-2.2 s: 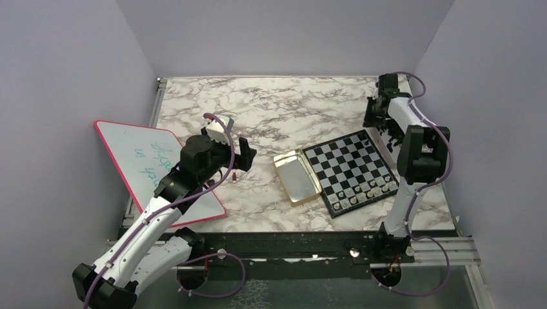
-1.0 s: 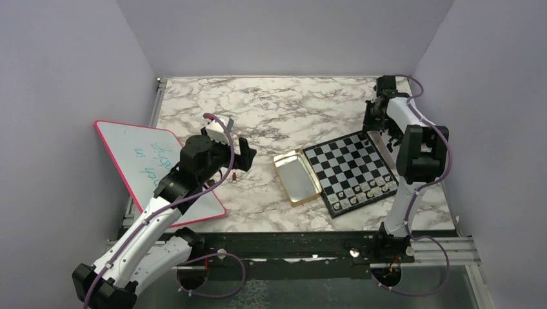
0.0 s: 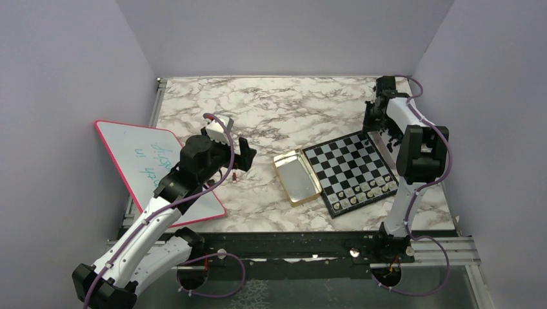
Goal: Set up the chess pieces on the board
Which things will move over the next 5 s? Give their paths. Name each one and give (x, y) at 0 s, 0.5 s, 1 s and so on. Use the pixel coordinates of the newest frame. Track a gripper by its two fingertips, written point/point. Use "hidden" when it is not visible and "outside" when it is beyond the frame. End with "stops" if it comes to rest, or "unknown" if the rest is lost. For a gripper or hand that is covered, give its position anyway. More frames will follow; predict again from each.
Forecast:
black chess piece: hidden hidden hidden (397, 143) (397, 143) (397, 143) (397, 143) (397, 143) (395, 137) (381, 126) (337, 121)
robot's left gripper: (231, 142)/(256, 150) (232, 142)/(256, 150) (232, 143)/(257, 151) (233, 144)/(257, 152) (234, 144)/(258, 152) (234, 144)/(258, 152) (234, 144)/(258, 153) (234, 145)/(258, 153) (234, 145)/(258, 153) (238, 147)/(261, 155) (252, 136)/(272, 141)
robot's right gripper: (363, 131)/(364, 131) (363, 130)/(365, 130) (379, 113)/(384, 114) (393, 123)/(400, 126) (397, 127)/(403, 131) (401, 133)/(406, 137) (398, 138)/(404, 142) (399, 138)/(402, 141) (400, 136)/(403, 138) (385, 117)/(389, 120) (326, 120)/(329, 123)

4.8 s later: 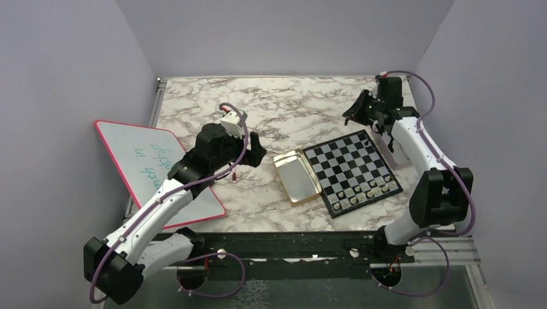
black chess piece: (346, 122) (323, 120) hidden hidden hidden hidden hidden hidden (320, 149) (321, 153) (322, 154)
robot's left gripper: (245, 143)/(266, 150) (264, 120)/(283, 123) (302, 114)/(318, 122) (314, 109)/(321, 113) (316, 114)/(316, 115) (315, 128)/(315, 128) (317, 129)/(317, 129) (322, 137)/(323, 137) (322, 148)/(322, 148) (322, 150)/(325, 152) (322, 148)/(328, 151)
robot's right gripper: (346, 115)/(349, 117) (315, 115)/(316, 119) (316, 105)/(315, 109) (316, 105)/(315, 109) (316, 110)/(315, 115) (324, 134)/(330, 148) (348, 142)/(364, 150) (354, 151)/(372, 155) stops

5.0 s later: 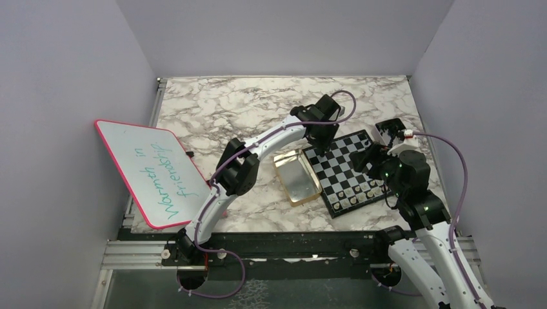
black chess piece: (322, 154) (322, 154) (322, 154) (322, 154) (322, 154) (322, 154) (328, 149) (337, 143) (340, 143) stops
robot's left gripper: (322, 148)/(328, 151) (308, 123)/(327, 127) (272, 124)/(296, 132) (252, 139)/(273, 148) (248, 135)/(270, 146) stops
robot's right gripper: (352, 154)/(370, 158) (345, 158)/(359, 161) (337, 164)/(348, 166) (327, 150)/(338, 152) (321, 146)/(330, 147) (321, 151)/(326, 151) (330, 143)/(332, 143) (337, 137)/(340, 137) (340, 139)/(343, 139) stops

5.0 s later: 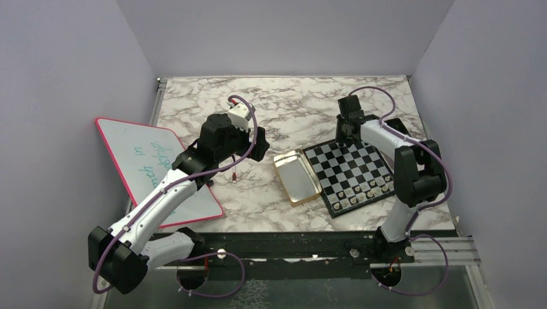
black chess piece: hidden hidden (391, 141) (391, 141) (391, 141) (391, 141) (390, 140) (390, 134) (385, 120) (345, 125) (337, 117)
robot's left gripper: (246, 134)/(269, 144) (246, 134)/(269, 144) (246, 134)/(269, 144) (248, 135)/(270, 145) (248, 135)/(270, 145) (248, 135)/(270, 145) (248, 135)/(270, 145) (248, 135)/(270, 145) (249, 135)/(271, 144) (262, 121)/(282, 125) (303, 122)/(319, 126)
robot's right gripper: (340, 140)/(346, 141) (341, 131)/(350, 132) (378, 120)/(385, 123) (397, 123)/(403, 126) (395, 129)/(401, 132) (392, 135)/(398, 137) (394, 134)/(397, 135) (397, 130)/(400, 131) (385, 116)/(389, 118) (347, 119)/(349, 121) (338, 106)/(338, 109)

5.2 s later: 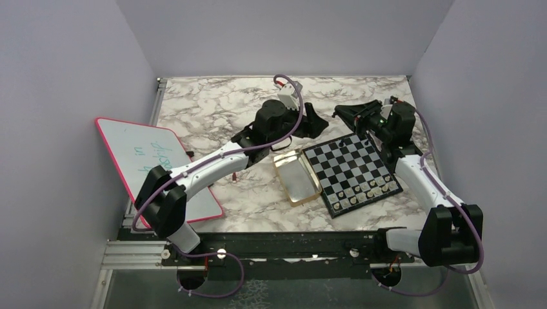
black chess piece: (334, 114) (334, 114) (334, 114) hidden hidden hidden hidden (326, 154) stops
robot's left gripper: (312, 119)/(328, 123) (333, 116)/(342, 118) (336, 116)/(338, 117) (331, 128)/(333, 129) (323, 138)/(325, 139) (329, 136)/(331, 137) (328, 152)/(330, 153) (332, 154)/(334, 155) (334, 153)/(336, 154) (328, 155)/(331, 156) (325, 158)/(328, 159)
robot's right gripper: (337, 108)/(337, 111) (337, 108)/(336, 111) (337, 110)/(336, 113) (335, 127)/(335, 132) (335, 138)/(340, 148) (348, 139)/(355, 142) (340, 141)/(343, 142) (337, 153)/(339, 154) (337, 158)/(339, 159) (345, 155)/(351, 157) (346, 155)/(353, 158)

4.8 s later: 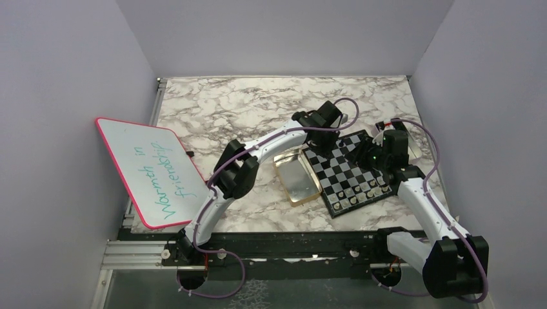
robot's left gripper: (325, 157)/(329, 159) (324, 154)/(330, 157) (307, 125)/(323, 130) (264, 119)/(287, 124) (248, 136)/(270, 147) (242, 134)/(265, 145) (237, 132)/(262, 143) stops
robot's right gripper: (346, 155)/(352, 158) (344, 155)/(351, 158) (337, 152)/(344, 154) (323, 151)/(331, 152) (324, 158)/(333, 159) (327, 156)/(333, 156) (327, 155)/(329, 155) (327, 143)/(329, 143) (331, 142)/(333, 142) (333, 140)/(335, 141) (334, 139)/(336, 139)

